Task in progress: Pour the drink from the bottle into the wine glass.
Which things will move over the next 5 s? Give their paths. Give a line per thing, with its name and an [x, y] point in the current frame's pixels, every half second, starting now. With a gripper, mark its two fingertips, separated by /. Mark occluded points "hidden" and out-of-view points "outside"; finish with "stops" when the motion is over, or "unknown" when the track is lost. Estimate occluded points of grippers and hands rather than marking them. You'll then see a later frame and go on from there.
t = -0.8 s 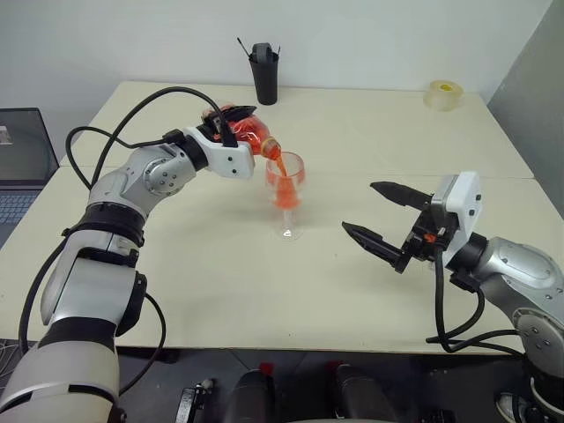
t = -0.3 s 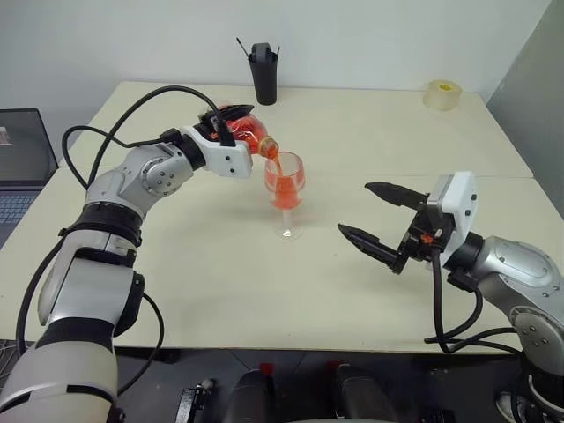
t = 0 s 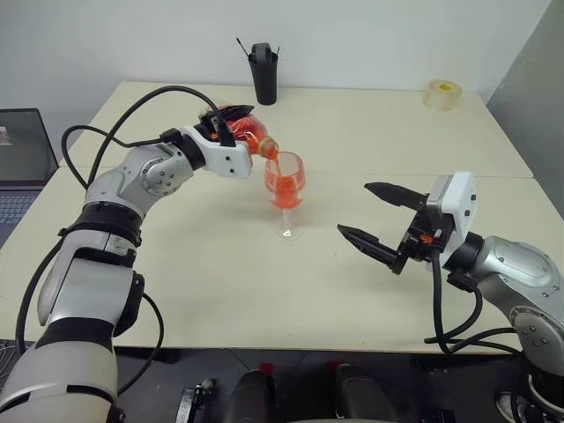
plastic bottle of red drink: [238, 129] [236, 127] [236, 126] [236, 124] [236, 124] [236, 124] [229, 122] [175, 160] [159, 179] [154, 189] [152, 192]
left gripper: [255, 107]/[246, 140] [252, 104]/[244, 139] [252, 103]/[244, 138] [252, 100]/[244, 135] [252, 100]/[244, 135] [252, 100]/[244, 136] [241, 98]/[245, 129] [160, 147]/[192, 153] [138, 168]/[176, 168] [134, 178]/[175, 177] [130, 185]/[178, 185]
right gripper: [364, 185]/[337, 226] [361, 184]/[334, 223] [360, 183]/[334, 222] [360, 173]/[333, 212] [358, 170]/[330, 210] [356, 171]/[328, 211] [353, 162]/[325, 204] [314, 162]/[291, 202] [298, 166]/[276, 205] [291, 170]/[269, 209] [289, 170]/[267, 211]

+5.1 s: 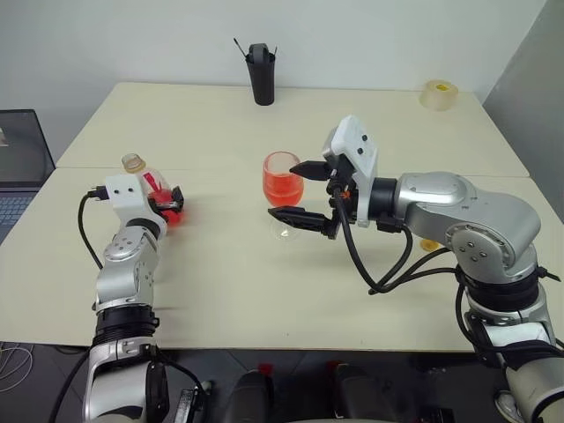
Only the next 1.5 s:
left gripper: [129, 187]/[178, 187] [130, 189]/[182, 189] [122, 174]/[173, 174] [113, 155]/[164, 156]
right gripper: [289, 170]/[267, 211] [293, 167]/[271, 206] [297, 165]/[277, 203] [301, 162]/[282, 199]

